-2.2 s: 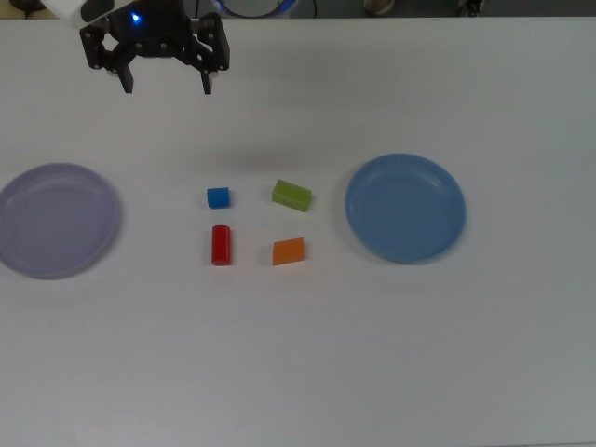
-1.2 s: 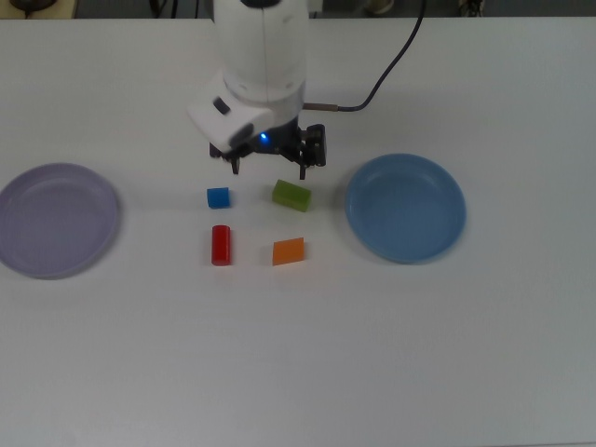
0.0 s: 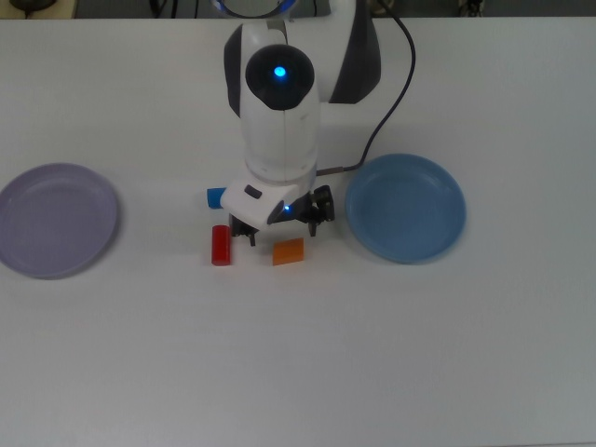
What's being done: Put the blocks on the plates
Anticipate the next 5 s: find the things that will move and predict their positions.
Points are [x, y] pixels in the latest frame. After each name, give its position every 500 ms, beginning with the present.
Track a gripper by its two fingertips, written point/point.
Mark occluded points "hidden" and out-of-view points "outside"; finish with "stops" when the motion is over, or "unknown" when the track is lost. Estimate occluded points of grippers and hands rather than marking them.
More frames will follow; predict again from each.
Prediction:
orange wedge block: [289, 251] [289, 251] [290, 249] [308, 235] [381, 198] [403, 215] [404, 221] stops
gripper: [256, 241]/[310, 232] [269, 251]/[322, 243] [274, 255]/[313, 252] [279, 242]/[310, 240] [373, 196]/[400, 189] [390, 227]/[421, 222] [341, 216]/[395, 222] [256, 223]/[306, 211] [248, 199]/[291, 168] [285, 198]/[310, 158] [287, 211]/[305, 182]

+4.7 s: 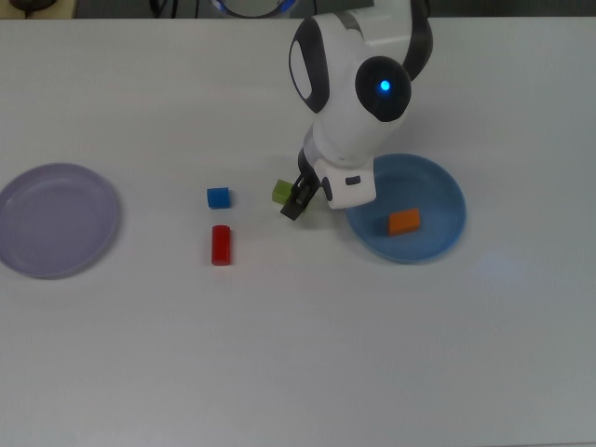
green rectangular block: [292, 196] [290, 197] [307, 193] [370, 183] [435, 187] [425, 195] stops
red cylinder block: [221, 245] [221, 245] [221, 245] [221, 245] [221, 245] [221, 245] [221, 245] [221, 245] [221, 245] [202, 247] [118, 214]
gripper: [290, 210]/[312, 173] [289, 207]/[301, 188] [289, 205]/[300, 193] [353, 186]/[371, 181] [424, 189]/[441, 187] [405, 196]/[441, 194] [299, 221]/[356, 228] [183, 230]/[240, 238] [193, 239]/[238, 244] [194, 244]/[213, 245] [116, 210]/[137, 210]

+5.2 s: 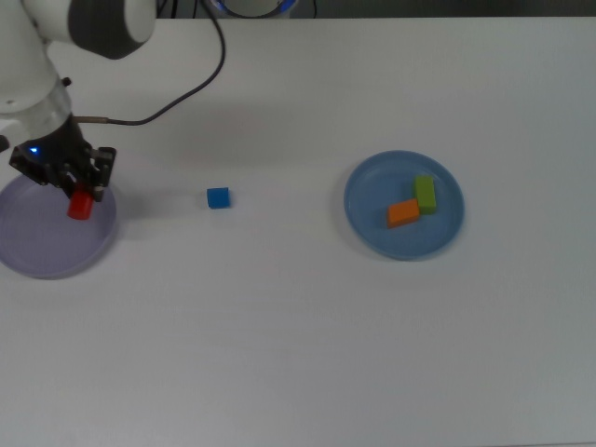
red cylinder block: [82, 200] [62, 216] [70, 226] [85, 229] stops
small blue block: [218, 197] [218, 197] [218, 197] [218, 197] [218, 197] [218, 197] [218, 197] [216, 197] [185, 194] [76, 187] [25, 230]
gripper: [77, 196]/[98, 197] [58, 212]/[78, 213] [43, 211]/[77, 212] [51, 192]/[107, 187] [149, 180]/[201, 159] [187, 198]/[230, 172] [197, 203]/[249, 195] [201, 200]/[233, 197] [179, 197]/[202, 196] [67, 186]/[91, 188] [19, 229]/[42, 234]

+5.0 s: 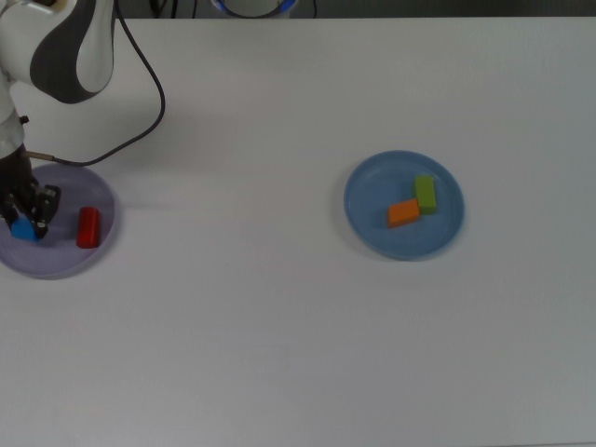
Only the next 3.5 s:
small blue block: [25, 229] [27, 247] stops
gripper: [18, 228]/[41, 233] [15, 228]/[57, 236] [112, 219]/[168, 231] [179, 127]/[239, 144] [176, 56]/[245, 68] [178, 39]/[249, 52] [176, 39]/[247, 52] [165, 39]/[235, 52]

